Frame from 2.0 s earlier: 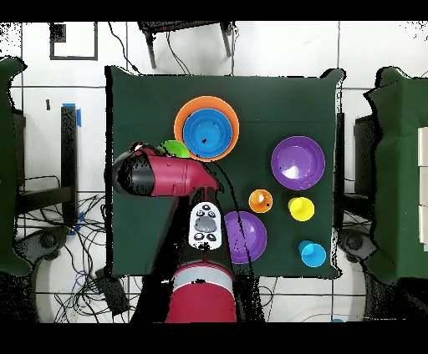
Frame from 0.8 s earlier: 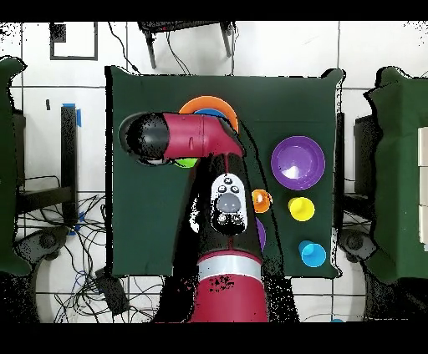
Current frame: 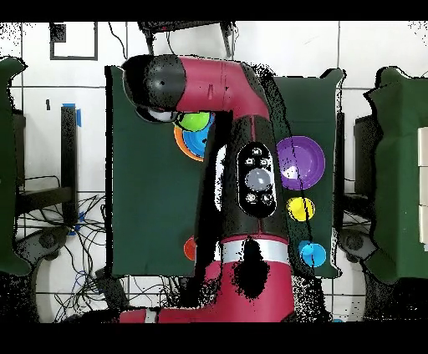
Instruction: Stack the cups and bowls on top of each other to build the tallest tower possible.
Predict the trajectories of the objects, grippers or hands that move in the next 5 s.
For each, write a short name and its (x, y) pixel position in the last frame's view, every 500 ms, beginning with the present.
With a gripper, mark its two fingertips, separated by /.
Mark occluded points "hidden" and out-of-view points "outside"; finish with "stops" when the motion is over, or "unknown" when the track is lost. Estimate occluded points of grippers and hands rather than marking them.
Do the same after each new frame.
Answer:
small green bowl: (194, 116) (200, 113) (208, 117) (212, 120) (209, 127) (207, 129) (205, 130) stops
gripper: (173, 101)/(173, 101) (182, 97)/(182, 97) (194, 103)/(194, 103) (199, 107)/(199, 107) (196, 114)/(196, 114) (194, 119)/(194, 119) (190, 119)/(190, 119) (180, 116)/(192, 121) (180, 113)/(192, 118) (178, 104)/(191, 109) (175, 93)/(190, 99)

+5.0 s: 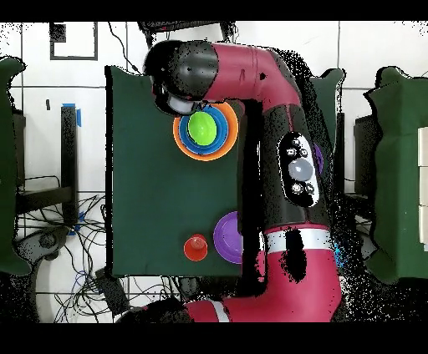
gripper: (175, 93)/(190, 99) (180, 87)/(196, 93) (190, 84)/(205, 90) (226, 82)/(240, 88) (252, 87)/(265, 92) (247, 92)/(260, 97) (234, 100)/(245, 105) (227, 95)/(238, 100) (224, 91)/(235, 96) (224, 85)/(236, 90) (228, 81)/(240, 86)

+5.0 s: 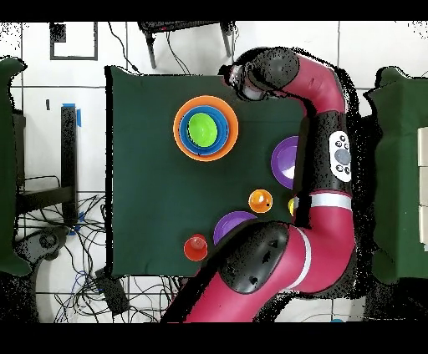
small green bowl: (203, 130) (203, 130) (203, 130) (203, 130) (199, 134) (192, 143) (202, 129) stops
blue bowl: (204, 130) (204, 130) (204, 130) (204, 130) (200, 134) (193, 142) (204, 128) stops
large orange bowl: (206, 128) (206, 128) (206, 128) (206, 128) (202, 132) (194, 139) (204, 129) stops
gripper: (229, 81)/(240, 86) (237, 81)/(248, 87) (244, 94)/(254, 100) (242, 100)/(251, 106) (223, 105)/(234, 110) (214, 112)/(226, 116) (220, 121)/(233, 124) (224, 126)/(237, 128) (233, 125)/(247, 128) (245, 126)/(259, 129) (267, 127)/(281, 131)

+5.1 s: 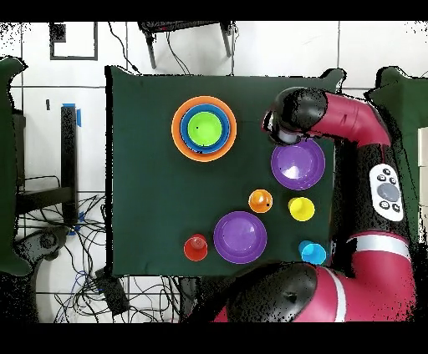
purple bowl: (298, 163) (298, 163) (298, 163) (298, 163) (299, 164) (300, 164) (301, 163) (304, 158) (302, 151) (279, 132) (251, 121)
gripper: (274, 129)/(287, 133) (278, 139)/(291, 143) (277, 140)/(289, 143) (277, 141)/(289, 144) (278, 146)/(289, 150) (275, 148)/(286, 151) (276, 147)/(283, 149) (283, 143)/(285, 144) (279, 137)/(280, 137) (250, 125)/(250, 125) (224, 110)/(224, 110)

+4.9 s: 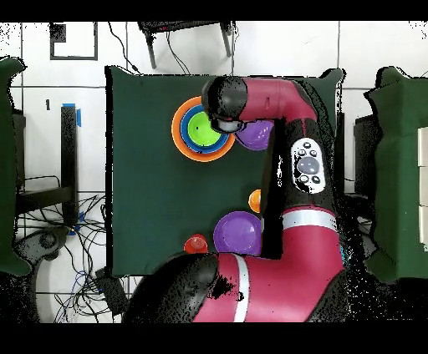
purple bowl: (256, 124) (238, 114) (228, 113) (215, 114) (196, 117) (188, 121) (190, 122) (196, 122) (199, 122) (203, 120) (206, 124)
gripper: (234, 117)/(234, 117) (219, 106)/(219, 106) (214, 107)/(214, 107) (204, 109)/(204, 109) (184, 111)/(184, 111) (168, 113)/(168, 113) (172, 107)/(172, 107) (177, 105)/(177, 105) (182, 101)/(182, 101) (187, 97)/(187, 97) (189, 97)/(201, 102)

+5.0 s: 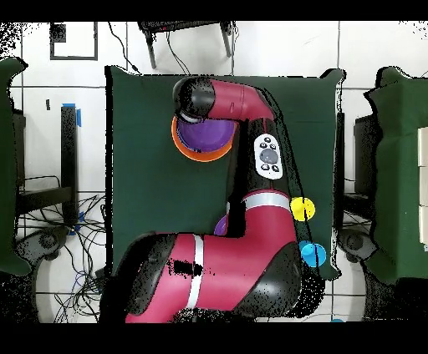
purple bowl: (206, 124) (208, 115) (207, 119) (210, 124) stops
gripper: (190, 98)/(202, 103) (189, 95)/(201, 101) (188, 95)/(200, 101) (185, 101)/(197, 106) (182, 103)/(195, 108) (183, 102)/(197, 108) (218, 88)/(232, 95) (254, 84)/(268, 90) (260, 88)/(274, 93) (259, 92)/(273, 97) (269, 94)/(283, 100)

